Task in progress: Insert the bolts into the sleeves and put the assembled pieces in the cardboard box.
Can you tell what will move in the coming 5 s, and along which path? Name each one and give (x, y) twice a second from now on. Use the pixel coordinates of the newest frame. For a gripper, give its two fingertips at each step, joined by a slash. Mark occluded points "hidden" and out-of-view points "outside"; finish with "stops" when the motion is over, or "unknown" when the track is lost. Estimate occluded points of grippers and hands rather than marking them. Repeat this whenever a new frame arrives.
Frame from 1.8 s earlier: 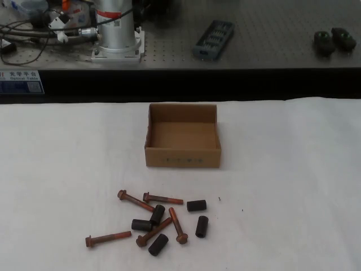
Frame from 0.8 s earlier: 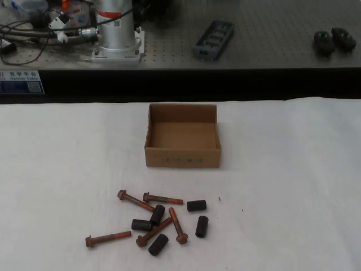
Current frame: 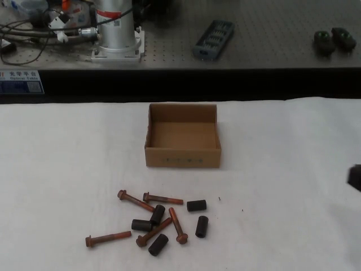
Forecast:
rusty bolt: (107, 239) (107, 239) (107, 239) (107, 239) (107, 239) (107, 239) (109, 233) (120, 204) (130, 174) (155, 150) (233, 146)
left gripper: outside outside (28, 244)/(28, 266) (21, 241)/(26, 260) outside outside outside outside outside (34, 245)/(36, 263) (76, 227)/(78, 244)
right gripper: (350, 171)/(348, 182) (253, 168)/(256, 179) (173, 166)/(179, 175) (126, 184)/(136, 193) (99, 220)/(113, 231) (92, 233)/(102, 244) (101, 230)/(105, 240) (113, 199)/(115, 209) (126, 167)/(125, 177) (151, 141)/(148, 151) (228, 137)/(224, 148)

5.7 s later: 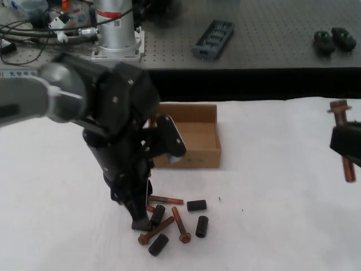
rusty bolt: (344, 140) (346, 155) (346, 161) (344, 134) (343, 107) (320, 100) (264, 121) (226, 146) (217, 178) (210, 179) (200, 165)
rusty bolt: (156, 231) (156, 231) (161, 235) (164, 237) (166, 238) (168, 239) hidden hidden hidden hidden (168, 239)
black sleeve: (142, 225) (142, 225) hidden hidden hidden hidden hidden (200, 224) (199, 234) (200, 221) (199, 212)
black sleeve: (159, 244) (159, 244) (163, 247) (170, 250) (176, 252) (180, 254) (180, 254) (180, 254) hidden (180, 254) (180, 254)
left gripper: (135, 202)/(138, 217) (140, 215)/(140, 233) (148, 220)/(147, 233) (161, 190)/(163, 202) (174, 160)/(180, 171) (186, 156)/(194, 168) (198, 190)/(206, 208) (205, 215)/(213, 236) (205, 225)/(212, 246) (206, 211)/(213, 233) (205, 202)/(213, 223)
right gripper: (335, 130)/(331, 145) (337, 145)/(333, 160) (338, 150)/(334, 165) (337, 124)/(332, 139) (337, 99)/(330, 113) (315, 92)/(307, 106) (260, 112)/(254, 127) (223, 137)/(218, 153) (213, 168)/(210, 187) (206, 169)/(203, 188) (199, 153)/(193, 173)

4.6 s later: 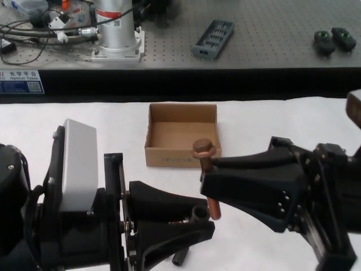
rusty bolt: (209, 178) (197, 161) (186, 170) (188, 162) (191, 155) (192, 142) (182, 141) (167, 132) (159, 126) (161, 123) (163, 119)
black sleeve: (200, 217) (199, 211) (198, 210) (197, 202) (196, 190) (191, 168) (181, 152) (168, 130) (161, 117) (163, 115) (165, 113)
left gripper: (206, 207)/(213, 229) (204, 200)/(213, 222) (203, 199)/(212, 220) (203, 192)/(212, 211) (201, 180)/(211, 198) (195, 159)/(206, 177) (186, 143)/(198, 162) (175, 123)/(183, 136) (167, 111)/(174, 119) (165, 111)/(172, 117) (163, 110)/(171, 114)
right gripper: (204, 168)/(201, 187) (197, 149)/(191, 169) (186, 157)/(179, 179) (188, 148)/(181, 169) (191, 141)/(183, 161) (193, 129)/(184, 149) (197, 117)/(185, 141) (232, 107)/(223, 125) (265, 114)/(258, 128) (292, 149)/(286, 161) (319, 184)/(314, 194)

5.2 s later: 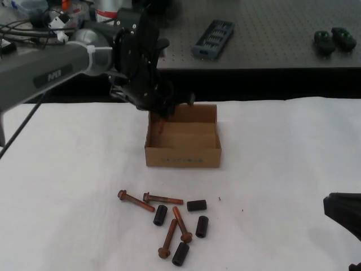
rusty bolt: (164, 118) (164, 135) (172, 141) (174, 141) (176, 141) (178, 141) hidden hidden hidden hidden hidden
rusty bolt: (135, 201) (135, 201) (135, 201) (135, 201) (135, 201) (135, 201) (135, 201) (135, 201) (137, 202) (143, 204) (167, 204)
rusty bolt: (162, 199) (162, 199) (162, 199) (162, 199) (162, 199) (162, 199) (162, 199) (162, 199) (164, 199) (169, 201) (180, 205)
rusty bolt: (168, 239) (168, 239) (168, 239) (168, 239) (168, 239) (168, 239) (168, 239) (168, 239) (168, 239) (170, 240) (176, 243)
rusty bolt: (182, 225) (182, 225) (182, 225) (182, 225) (182, 225) (182, 225) (182, 225) (182, 225) (182, 225) (184, 225) (192, 225)
black sleeve: (166, 112) (166, 132) (173, 139) (175, 139) (177, 140) (178, 140) hidden hidden hidden hidden hidden
black sleeve: (160, 215) (160, 215) (160, 215) (160, 215) (160, 215) (160, 215) (160, 215) (160, 215) (160, 215) (164, 217) (178, 222)
left gripper: (162, 110)/(170, 113) (162, 130)/(171, 133) (157, 133)/(178, 134) (133, 138)/(147, 144) (109, 143)/(116, 154) (77, 164)/(79, 180) (47, 220)/(53, 237) (38, 237)/(44, 254) (32, 240)/(37, 258) (31, 242)/(36, 261) (40, 240)/(43, 262)
right gripper: (329, 198)/(325, 208) (329, 198)/(325, 208) (329, 198)/(325, 208) (282, 178)/(281, 188) (235, 158)/(237, 168) (188, 142)/(192, 152) (148, 159)/(148, 173) (131, 178)/(128, 196) (131, 188)/(128, 202) (138, 196)/(135, 205) (162, 197)/(159, 206)

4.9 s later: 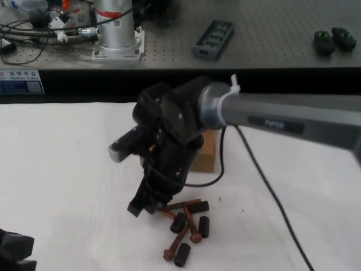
rusty bolt: (158, 209) (205, 180) (251, 150) (279, 132) hidden hidden hidden hidden hidden (353, 163) (271, 135)
rusty bolt: (180, 205) (180, 205) (180, 205) (180, 205) (180, 205) hidden hidden hidden hidden (179, 195) (179, 195)
black sleeve: (178, 222) (178, 222) (178, 222) (178, 222) (178, 222) (178, 222) hidden hidden hidden (178, 169) (172, 206)
left gripper: (33, 244)/(36, 266) (65, 227)/(70, 246) (96, 209)/(105, 226) (129, 201)/(141, 213) (164, 206)/(180, 213) (170, 219)/(185, 225) (172, 220)/(184, 226) (171, 202)/(182, 207) (170, 179)/(181, 184) (177, 164)/(186, 174) (176, 201)/(183, 219)
right gripper: (153, 203)/(149, 212) (196, 173)/(195, 184) (239, 143)/(240, 156) (265, 125)/(267, 139) outside outside outside outside outside (349, 146)/(340, 161) (267, 116)/(260, 134)

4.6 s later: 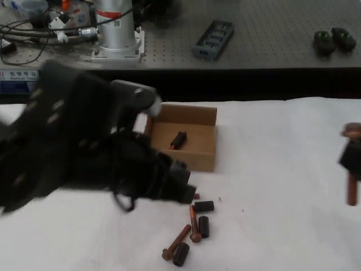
rusty bolt: (353, 163) (250, 129) (206, 162) (178, 183) (175, 180) (172, 182) (164, 197) (164, 193) (164, 186) (165, 192) (157, 194)
black sleeve: (178, 169) (170, 216) (172, 230) (174, 238) (173, 236) (173, 236) (173, 236) (171, 230) (169, 220) (166, 212) (156, 194)
left gripper: (180, 164)/(189, 175) (175, 210)/(181, 230) (178, 224)/(183, 246) (179, 231)/(184, 255) (179, 229)/(184, 254) (179, 229)/(184, 254) (179, 229)/(184, 254) (176, 223)/(182, 248) (173, 213)/(181, 236) (170, 206)/(179, 229) (161, 187)/(171, 208)
right gripper: (349, 146)/(340, 161) (247, 109)/(240, 127) (203, 141)/(196, 160) (174, 161)/(167, 181) (171, 159)/(164, 179) (167, 161)/(161, 183) (159, 174)/(153, 196) (159, 170)/(152, 191) (160, 163)/(153, 184) (163, 173)/(156, 194) (171, 193)/(163, 221)

